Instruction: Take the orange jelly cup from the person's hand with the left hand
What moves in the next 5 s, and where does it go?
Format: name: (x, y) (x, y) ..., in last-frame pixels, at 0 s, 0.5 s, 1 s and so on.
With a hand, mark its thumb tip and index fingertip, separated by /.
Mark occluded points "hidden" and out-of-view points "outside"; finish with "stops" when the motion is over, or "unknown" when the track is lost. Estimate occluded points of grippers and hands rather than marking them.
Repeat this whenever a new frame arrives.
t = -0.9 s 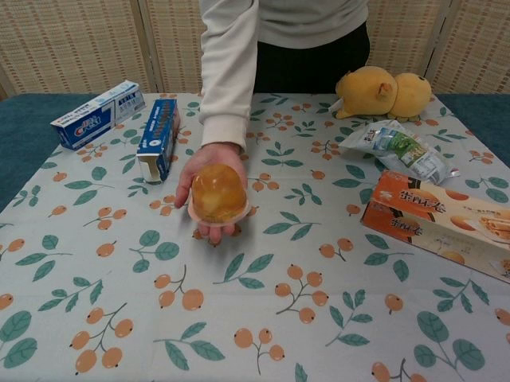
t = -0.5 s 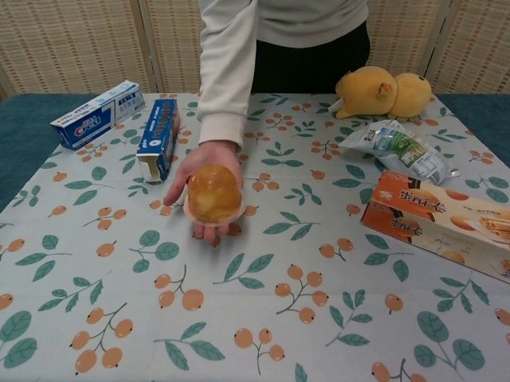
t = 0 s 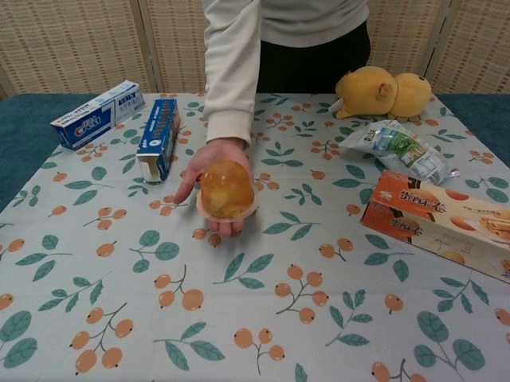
orange jelly cup: (227, 192) (227, 193) (226, 195) (226, 194) (222, 196) (214, 187) (172, 172) (112, 193) (111, 215) stops
left robot hand: outside outside (138, 189)/(198, 122) (194, 208)/(253, 158) (215, 212)/(249, 186) (212, 201)/(240, 175) (172, 184)/(198, 159) (113, 205)/(139, 182) (108, 221)/(135, 191) (92, 184)/(134, 126) outside
human hand on the right: (177, 201)/(214, 230) (184, 205)/(213, 231) (194, 197)/(213, 232) (194, 197)/(214, 232) (191, 195)/(205, 233) (190, 192)/(207, 229) (195, 191)/(215, 227) (198, 194)/(215, 224) (196, 188)/(211, 217) (196, 185)/(212, 213) (192, 177)/(205, 206)

